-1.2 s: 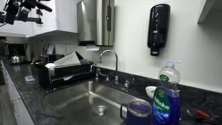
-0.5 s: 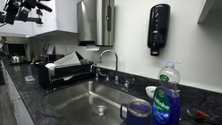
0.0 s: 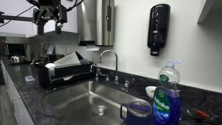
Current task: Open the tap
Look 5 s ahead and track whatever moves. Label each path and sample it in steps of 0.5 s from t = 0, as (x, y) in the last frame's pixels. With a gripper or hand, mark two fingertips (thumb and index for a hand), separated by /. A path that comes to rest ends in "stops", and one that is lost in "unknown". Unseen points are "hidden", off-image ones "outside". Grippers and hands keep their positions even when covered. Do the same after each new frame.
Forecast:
human hand: outside outside outside outside (33, 22)/(41, 24) (32, 22)/(38, 24) (31, 21)/(37, 23) (18, 20)/(22, 22) outside outside outside
gripper: (58, 33)/(42, 34) (92, 51)/(76, 53) (99, 54)/(84, 56) (106, 55)/(91, 57) (117, 60)/(102, 63) (125, 69)/(111, 72) (128, 70)/(114, 74) (129, 72)/(116, 76) (133, 76)/(121, 80) (136, 76)/(125, 82) (136, 78)/(125, 83)

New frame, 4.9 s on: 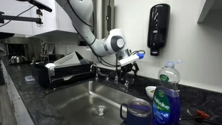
chrome tap handle: (129, 82) (129, 82) (129, 82) (129, 82) (128, 82) (127, 82) (126, 82) stops
gripper: (136, 78)/(125, 83) (134, 80)/(123, 85) (133, 81)/(122, 85) (132, 81)/(122, 85) (131, 81)/(120, 85) (128, 81)/(117, 84) (126, 81)/(115, 84) (124, 81)/(113, 84) (123, 81)/(112, 84) (130, 80)/(117, 83) (132, 75)/(117, 77)

